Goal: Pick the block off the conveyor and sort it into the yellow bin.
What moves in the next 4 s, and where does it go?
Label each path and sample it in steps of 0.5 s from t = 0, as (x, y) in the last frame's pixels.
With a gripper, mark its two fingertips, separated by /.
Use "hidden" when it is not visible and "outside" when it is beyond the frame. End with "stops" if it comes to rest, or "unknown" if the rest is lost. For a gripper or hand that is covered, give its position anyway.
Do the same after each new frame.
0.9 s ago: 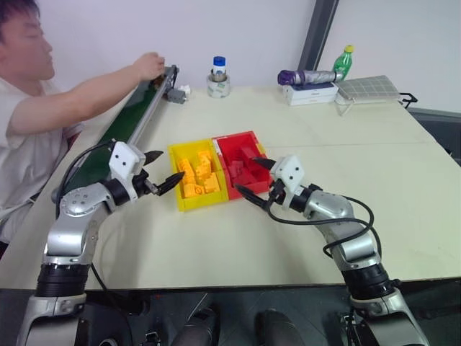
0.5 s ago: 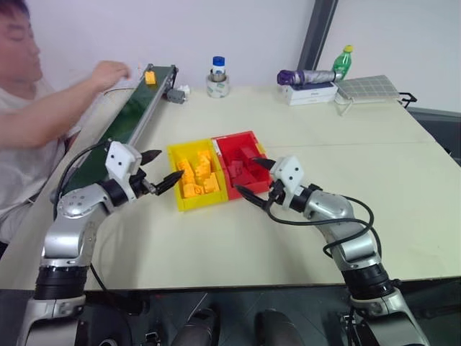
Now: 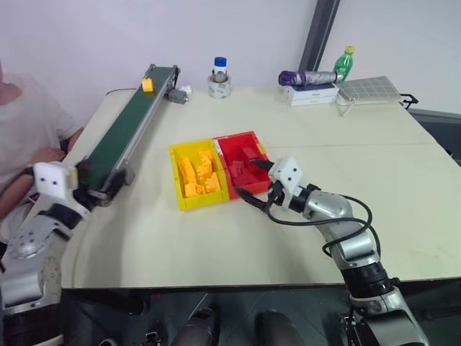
yellow toy block: (148, 85) (141, 93) (134, 102) (128, 110) (119, 122) (110, 133) (101, 146) (120, 142) (158, 143)
left gripper: (91, 159)/(125, 171) (79, 160)/(111, 168) (67, 162)/(98, 165) (58, 160)/(90, 161) (69, 154)/(100, 157) (81, 148)/(110, 153) (87, 149)/(110, 151) (112, 143)/(130, 143) (150, 143)/(166, 141)

